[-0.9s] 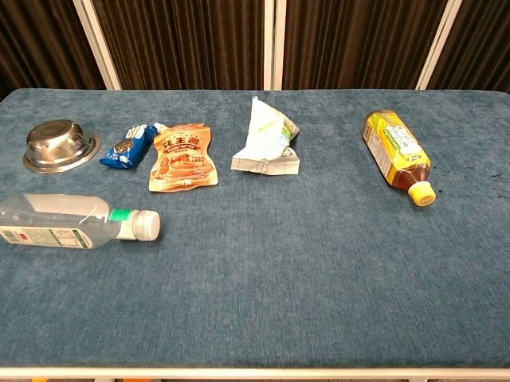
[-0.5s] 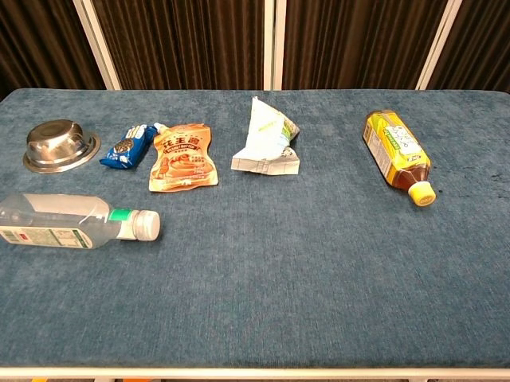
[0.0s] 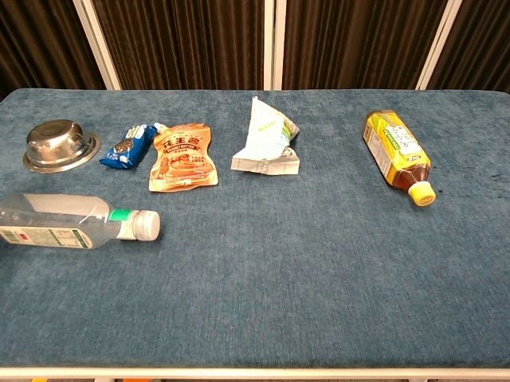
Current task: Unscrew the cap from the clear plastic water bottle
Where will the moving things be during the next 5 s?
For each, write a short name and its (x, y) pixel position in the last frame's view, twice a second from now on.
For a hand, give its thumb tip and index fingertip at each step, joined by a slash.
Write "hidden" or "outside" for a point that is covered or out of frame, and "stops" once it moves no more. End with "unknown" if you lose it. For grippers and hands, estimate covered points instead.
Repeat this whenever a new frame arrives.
clear plastic water bottle: (69, 221) (69, 221) (72, 219) (138, 168) (225, 135) (250, 127) (253, 128) (257, 134) (258, 133) (259, 132) (264, 137)
white bottle cap: (148, 225) (148, 225) (152, 221) (209, 131) (302, 73) (328, 58) (331, 60) (338, 69) (339, 67) (341, 66) (349, 72)
left robot hand: outside (45, 248)/(88, 181) (65, 239)/(82, 195) (127, 189)/(135, 149) (211, 165)/(217, 118) (237, 159)/(241, 111) (239, 160)/(244, 111) (242, 164)/(247, 116) (243, 165)/(248, 116) (245, 164)/(249, 115) (247, 167)/(253, 118)
right robot hand: outside outside outside outside (430, 101)/(353, 7) (393, 131)/(328, 43) (407, 128)/(335, 47) (397, 140)/(316, 52) (394, 129)/(316, 44) (400, 131)/(325, 49) (402, 145)/(318, 59)

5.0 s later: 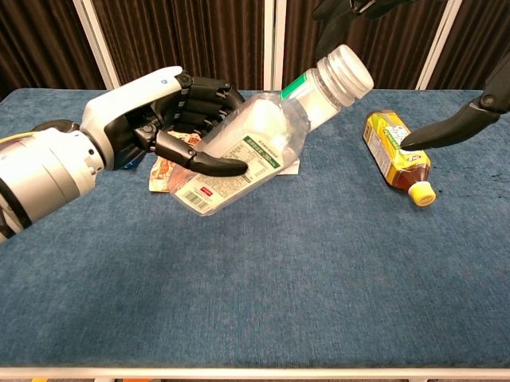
clear plastic water bottle: (264, 137) (264, 132) (264, 131) (267, 130) (267, 127) (264, 123) (258, 117) (233, 136) (171, 182) (147, 199) (143, 201)
white bottle cap: (349, 72) (347, 65) (347, 63) (351, 60) (351, 54) (347, 45) (343, 26) (384, 4) (429, 51) (401, 141) (343, 201)
left robot hand: (247, 167)/(253, 118) (248, 164)/(253, 115) (247, 163)/(253, 114) (250, 162)/(255, 113) (251, 159)/(255, 111) (249, 155)/(251, 109) (246, 152)/(245, 107) (220, 165)/(224, 118) (165, 202)/(171, 162) (119, 199)/(139, 150) (34, 143)/(50, 83)
right robot hand: (402, 145)/(318, 59) (398, 130)/(320, 52) (385, 94)/(329, 45) (374, 78)/(335, 42) (367, 73)/(330, 40) (360, 66)/(326, 34) (354, 49)/(321, 18) (392, 13)/(366, 3) (439, 66)/(412, 36) (411, 155)/(386, 127) (354, 208)/(328, 181)

